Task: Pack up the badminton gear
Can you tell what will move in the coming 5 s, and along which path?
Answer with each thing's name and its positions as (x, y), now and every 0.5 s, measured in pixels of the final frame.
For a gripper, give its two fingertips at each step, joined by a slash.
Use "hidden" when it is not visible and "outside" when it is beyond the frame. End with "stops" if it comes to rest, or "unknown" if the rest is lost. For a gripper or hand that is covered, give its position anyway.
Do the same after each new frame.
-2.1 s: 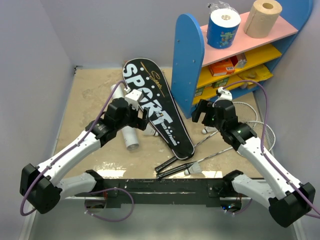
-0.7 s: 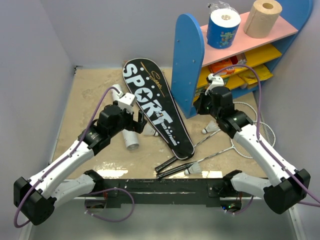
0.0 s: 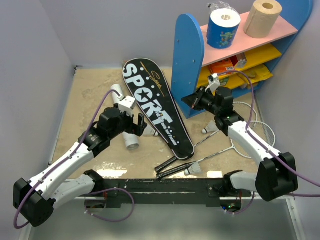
blue shelf unit with goods: (236, 54) (235, 53) (234, 50) (232, 46) (231, 43) stops
robot's left gripper: (131, 117)/(146, 124) (131, 117)/(146, 124) (131, 117)/(146, 124) (130, 117)/(146, 125) (131, 117)/(146, 125) (131, 117)/(146, 125) (130, 118)/(146, 125) (112, 102)/(130, 100) (109, 98)/(124, 93) (110, 99)/(125, 94) (113, 99)/(124, 97)
robot's right gripper: (182, 99)/(182, 99) (180, 97)/(180, 97) (177, 88)/(177, 88) (173, 72)/(173, 72) (166, 59)/(166, 59) (168, 64)/(169, 66) (176, 78)/(185, 80) (178, 106)/(190, 106) (178, 115)/(191, 114) (179, 117)/(191, 116) (180, 120)/(191, 119)

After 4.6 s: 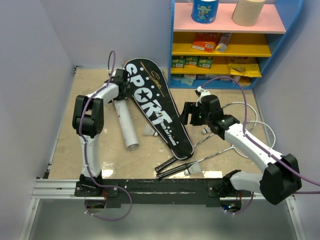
white shuttlecock tube: (125, 117) (125, 117) (124, 113) (124, 117) (130, 147) (133, 152) stops
clear plastic tube lid: hidden hidden hidden (137, 77) (160, 119) (166, 130) (166, 132) (166, 133) (166, 134) (170, 126) (179, 113)
robot's left gripper: (111, 101)/(126, 97) (113, 99)/(124, 97) (111, 93)/(122, 92) (136, 87)/(147, 93) (149, 125)/(156, 135) (156, 134)/(160, 145) (158, 135)/(162, 147) (158, 136)/(162, 148) stops
robot's right gripper: (179, 119)/(191, 119) (180, 120)/(190, 120) (178, 121)/(189, 120) (179, 114)/(190, 113) (183, 118)/(193, 115) (177, 126)/(182, 123) (166, 133)/(169, 130) (164, 134)/(165, 133) (164, 135)/(164, 135) (167, 126)/(167, 126) (176, 110)/(176, 110)

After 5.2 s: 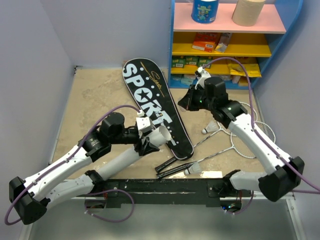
white shuttlecock tube: (134, 152) (134, 152) (134, 152) (132, 150) (127, 144) (120, 142) (113, 142) (113, 142) (113, 142) (111, 142) (109, 142)
clear plastic tube lid: (182, 107) (193, 110) (194, 112) (194, 112) hidden hidden hidden hidden hidden hidden (194, 112)
white shuttlecock: hidden hidden hidden hidden hidden (150, 131) (150, 131) (151, 133) (152, 136) stops
robot's left gripper: (156, 135)/(159, 149) (155, 135)/(159, 148) (155, 135)/(159, 147) (155, 134)/(159, 146) (141, 120)/(150, 131) (118, 112)/(132, 117) (108, 112)/(123, 114) (108, 112)/(123, 114) (108, 112)/(123, 114) (107, 112)/(122, 114) (101, 113)/(116, 113)
robot's right gripper: (179, 103)/(179, 103) (192, 108)/(192, 108) (193, 107)/(195, 107) (184, 105)/(192, 106) (160, 111)/(169, 110) (146, 123)/(155, 122) (142, 124)/(152, 122) (144, 128)/(152, 126) (149, 126)/(149, 126) (145, 127)/(152, 125) (142, 130)/(150, 127)

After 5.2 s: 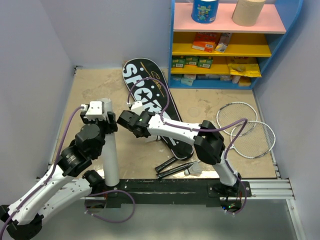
white shuttlecock tube: (109, 142) (108, 142) (108, 142) (111, 141) (123, 137) (133, 137) (134, 143) (136, 147) (137, 147) (135, 147) (134, 147)
white shuttlecock: (153, 137) (153, 138) (154, 138) (155, 132) (163, 111) (181, 98) (175, 111) (169, 125) (164, 134) hidden hidden
robot's left gripper: (98, 113)/(114, 113) (96, 113)/(112, 113) (96, 113)/(112, 113) (104, 112)/(119, 113) (128, 107)/(141, 113) (148, 114)/(157, 125) (154, 127)/(158, 141) (156, 133)/(158, 148) (157, 133)/(159, 148) (156, 133)/(158, 148) (153, 135)/(156, 149)
robot's right gripper: (143, 131)/(151, 129) (146, 134)/(153, 132) (153, 132)/(153, 132) (155, 124)/(155, 124) (179, 105)/(179, 105) (191, 93)/(191, 93) (180, 108)/(180, 108) (174, 120)/(174, 120) (166, 132)/(166, 132) (151, 137)/(151, 137) (153, 137)/(162, 133)

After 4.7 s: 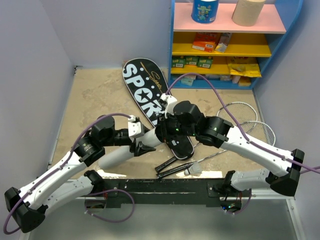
white shuttlecock: hidden hidden (210, 128) (210, 128) (210, 128) (209, 126) (206, 121) (190, 110) (174, 114) (161, 119) hidden
robot's left gripper: (154, 134)/(156, 148) (155, 131)/(157, 146) (156, 132)/(158, 146) (155, 132)/(158, 147) (155, 132)/(157, 147) (156, 132)/(158, 147) (156, 132)/(158, 147) (157, 131)/(160, 145) (157, 130)/(160, 144) (154, 125)/(159, 139) (152, 125)/(157, 139)
robot's right gripper: (151, 137)/(153, 136) (158, 124)/(170, 121) (196, 97)/(209, 100) (212, 109)/(224, 113) (206, 119)/(217, 122) (207, 124)/(207, 124) (206, 114)/(206, 114) (196, 97)/(196, 97) (175, 108)/(175, 108) (161, 121)/(161, 121) (150, 126)/(150, 126)

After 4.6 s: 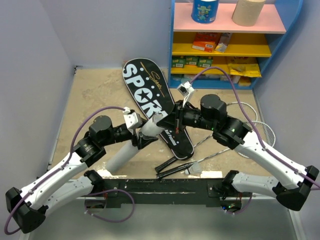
white shuttlecock: (193, 170) (193, 170) (193, 170) (193, 170) (193, 170) (193, 170) (193, 170) (191, 167) (184, 143) (182, 121) (171, 120)
robot's left gripper: (153, 124)/(158, 137) (151, 127)/(156, 140) (150, 129)/(155, 142) (152, 126)/(156, 140) (152, 126)/(156, 140) (152, 126)/(156, 140) (152, 126)/(156, 140) (152, 126)/(156, 140) (152, 126)/(157, 140) (155, 128)/(158, 141) (155, 130)/(159, 143)
robot's right gripper: (157, 123)/(157, 123) (148, 128)/(148, 128) (150, 128)/(156, 125) (179, 120)/(190, 120) (191, 145)/(202, 148) (193, 156)/(203, 158) (189, 162)/(198, 164) (190, 164)/(190, 164) (183, 140)/(183, 140) (186, 109)/(186, 109) (171, 118)/(171, 118)

